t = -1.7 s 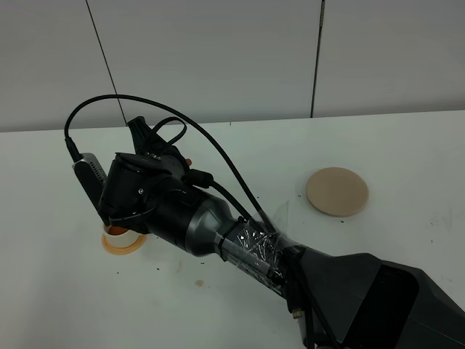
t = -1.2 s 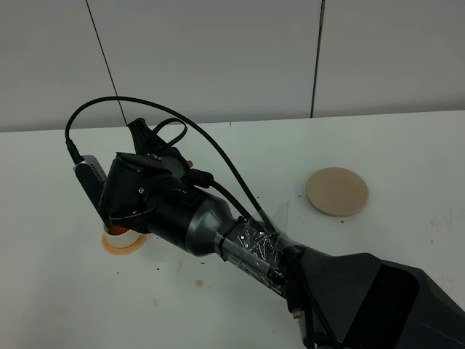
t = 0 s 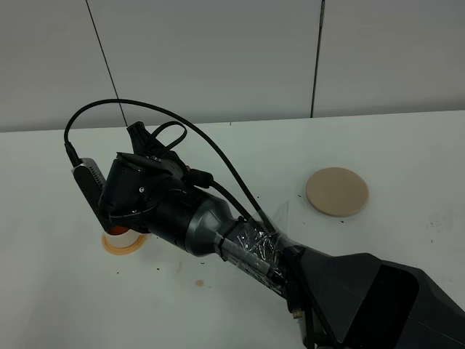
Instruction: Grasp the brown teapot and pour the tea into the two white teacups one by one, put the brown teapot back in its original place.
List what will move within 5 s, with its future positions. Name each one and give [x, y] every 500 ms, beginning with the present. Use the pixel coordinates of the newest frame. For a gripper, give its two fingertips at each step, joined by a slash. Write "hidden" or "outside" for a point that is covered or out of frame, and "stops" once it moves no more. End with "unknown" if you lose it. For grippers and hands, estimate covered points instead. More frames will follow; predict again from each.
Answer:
brown teapot: [150, 189] [147, 188] [147, 185] hidden [142, 207] [136, 220] [129, 234] [135, 223] [182, 164] [210, 180] [230, 204]
black robot gripper: [179, 180]/[182, 172] [176, 177]/[178, 170] [174, 175]/[177, 167] [173, 186]/[176, 178] [173, 211]/[176, 203] [169, 222]/[172, 214] [165, 233]/[167, 225] [172, 224]/[173, 216] [216, 171]/[218, 163] [243, 190]/[246, 182] [262, 215]/[265, 208]

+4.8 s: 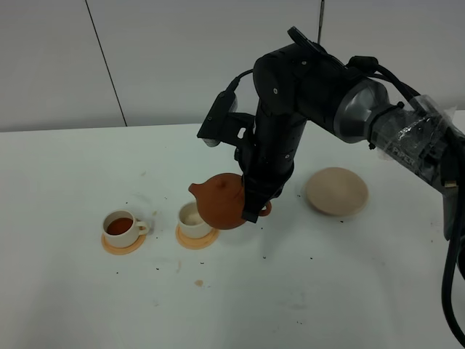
brown teapot: [227, 201] [236, 209] [232, 207] [229, 210] [229, 213] [233, 213] [237, 210] [237, 202] [230, 191] [227, 179] [223, 177]
black robot gripper: [259, 212]/[262, 206] [268, 220]/[271, 213] [264, 220]/[267, 214] [260, 225]/[263, 218] [260, 228]/[263, 221] [264, 228]/[267, 221] [269, 222]/[272, 215] [272, 208]/[274, 200] [265, 192]/[266, 184] [262, 174]/[263, 167] [258, 169]/[258, 161]

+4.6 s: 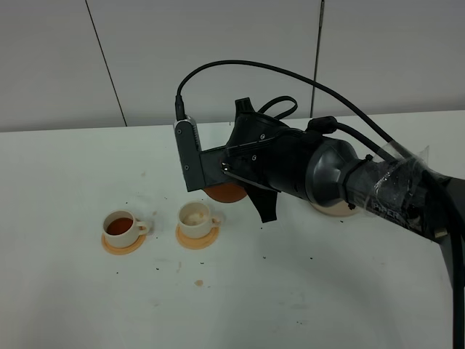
brown teapot: [227, 177] [222, 177] [230, 188] [229, 184] [225, 179] [226, 174] [228, 174] [231, 175] [231, 176] stops
black robot gripper: [262, 171]/[262, 164] [257, 168]/[257, 161] [264, 176]/[264, 169] [261, 169]/[262, 162] [256, 161]/[257, 154] [255, 156]/[256, 149] stops

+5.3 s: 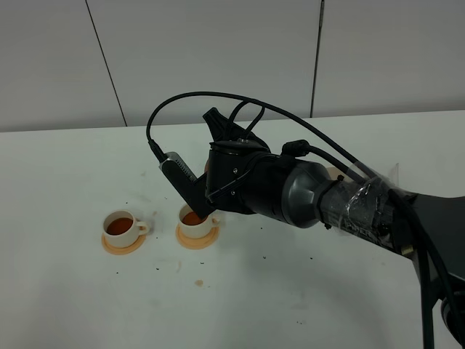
brown teapot: [230, 180] [228, 178] [226, 176] [224, 173] [224, 172] [224, 172] [223, 172] [226, 184] [225, 191] [222, 195] [219, 198]
black robot gripper: [256, 156]/[257, 148] [254, 154]/[255, 146] [250, 151]/[251, 143] [247, 147]/[248, 140] [247, 147]/[248, 140] [247, 147]/[248, 140] [248, 148]/[248, 140] [256, 169]/[257, 162] [259, 184]/[259, 176] [256, 192]/[257, 185] [253, 201]/[255, 193]

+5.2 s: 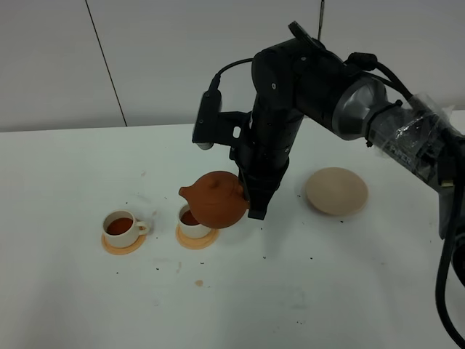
brown teapot: [217, 199] [246, 184] [305, 153] [348, 141] [344, 163] [340, 172] [338, 177] [337, 183] stops
black robot gripper: [251, 205]/[254, 197] [278, 191]/[281, 184] [334, 163]/[338, 157] [375, 155]/[381, 152] [370, 178]/[377, 174] [365, 187]/[371, 183] [362, 194]/[369, 190] [361, 201]/[367, 198] [359, 203]/[369, 199] [359, 196]/[373, 190] [369, 164]/[383, 158]

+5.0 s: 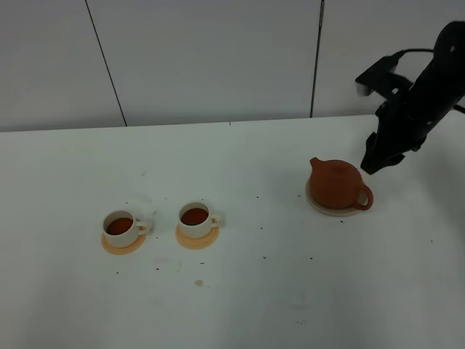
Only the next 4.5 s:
black robot gripper: [365, 172]/[379, 166] [423, 77]/[434, 71] outside outside outside outside outside outside outside outside

